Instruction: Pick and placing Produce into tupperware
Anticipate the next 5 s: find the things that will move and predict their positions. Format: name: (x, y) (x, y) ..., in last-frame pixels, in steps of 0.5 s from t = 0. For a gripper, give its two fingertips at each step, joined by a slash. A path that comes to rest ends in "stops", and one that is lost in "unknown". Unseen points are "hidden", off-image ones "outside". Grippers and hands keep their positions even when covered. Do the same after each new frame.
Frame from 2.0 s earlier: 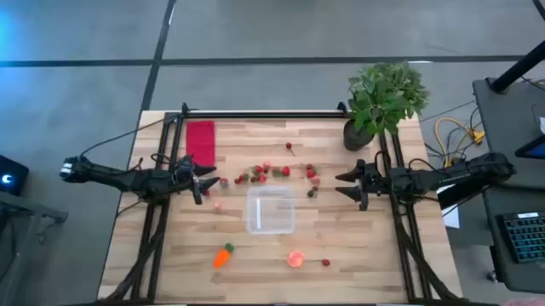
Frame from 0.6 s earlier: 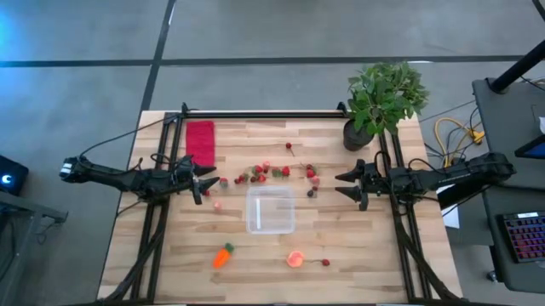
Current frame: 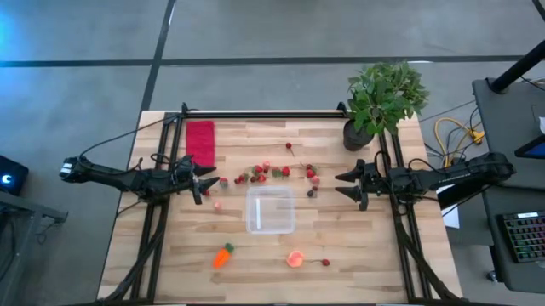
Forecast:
robot's right gripper: (335, 187)/(335, 177) (335, 187)/(335, 177) (335, 187)/(335, 177) (335, 187)/(335, 177) (335, 185)/(335, 176) (335, 185)/(336, 175) (344, 161)/(343, 156) stops

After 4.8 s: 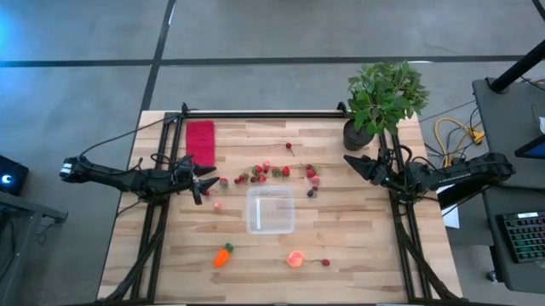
robot's left gripper: (216, 170)/(219, 178) (216, 170)/(219, 178) (216, 170)/(219, 178) (216, 170)/(219, 178) (216, 170)/(219, 178) (216, 170)/(219, 178) (216, 170)/(219, 178) (216, 166)/(219, 174) (204, 150)/(203, 156) (199, 147)/(196, 152) (206, 153)/(204, 160)
robot's right gripper: (348, 158)/(344, 156) (349, 156)/(346, 153) (352, 154)/(348, 152) (350, 157)/(346, 155) (347, 162)/(343, 159) (349, 156)/(346, 152) (352, 151)/(349, 147) (354, 144)/(351, 142) (354, 146)/(349, 145) (341, 155)/(340, 153) (339, 192)/(345, 183)

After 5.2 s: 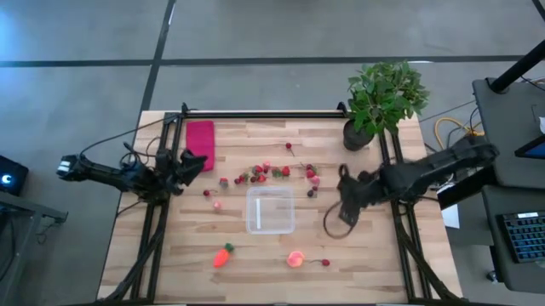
robot's left gripper: (210, 159)/(208, 166) (223, 182)/(222, 190) (223, 187)/(224, 195) stops
robot's right gripper: (341, 210)/(346, 199) (338, 253)/(344, 241) (322, 275)/(328, 263) (328, 266)/(335, 254) (327, 271)/(332, 258) (322, 268)/(326, 257) (322, 266)/(325, 259) (323, 263)/(325, 259) (306, 235)/(310, 232) (280, 213)/(284, 209) (279, 222)/(288, 214)

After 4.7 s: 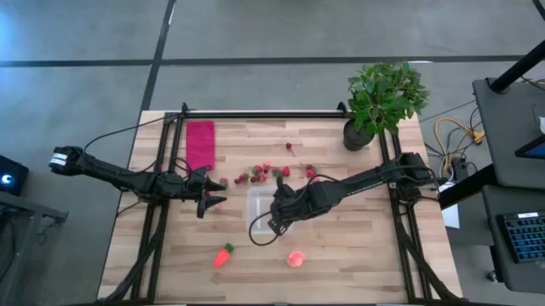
peach: (295, 258) (295, 258) (295, 258) (295, 258) (295, 258) hidden hidden hidden (295, 258) hidden (280, 212)
robot's right gripper: (280, 216)/(286, 211) (287, 236)/(296, 227) (297, 263)/(305, 249) (302, 268)/(309, 246) (293, 273)/(297, 250) (291, 269)/(296, 247) (291, 269)/(296, 248) (291, 267)/(298, 248) (290, 266)/(297, 250) (290, 261)/(298, 249) (268, 216)/(277, 205)

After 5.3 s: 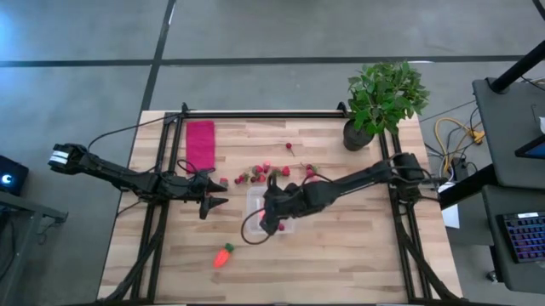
peach: (266, 214) (258, 205) (260, 203) (260, 205) (263, 207) (263, 207) (261, 208) (259, 208) stops
blackberry: hidden hidden hidden (310, 194) (310, 194) hidden hidden hidden hidden (278, 203) (278, 203)
robot's right gripper: (264, 217)/(273, 205) (298, 197)/(316, 191) (305, 194)/(323, 193) (303, 193)/(317, 197) (308, 192)/(317, 194) (310, 193)/(316, 195) (300, 192)/(306, 193) (277, 205)/(283, 202) (276, 212)/(284, 204) (311, 194)/(324, 190) (310, 192)/(322, 190)

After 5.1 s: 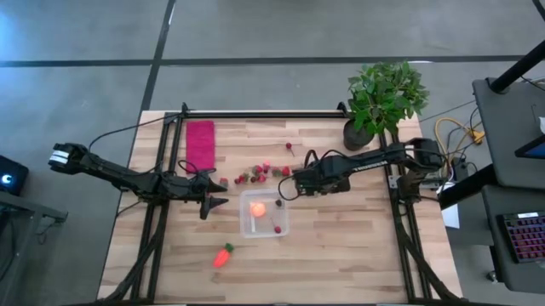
robot's right gripper: (311, 191)/(324, 190) (311, 187)/(322, 187) (313, 188)/(321, 187) (311, 188)/(315, 187) (282, 200)/(286, 198) (269, 221)/(275, 216) (292, 196)/(303, 189) (294, 179)/(306, 175) (296, 185)/(307, 183) (297, 181)/(307, 179) (299, 185)/(305, 184)

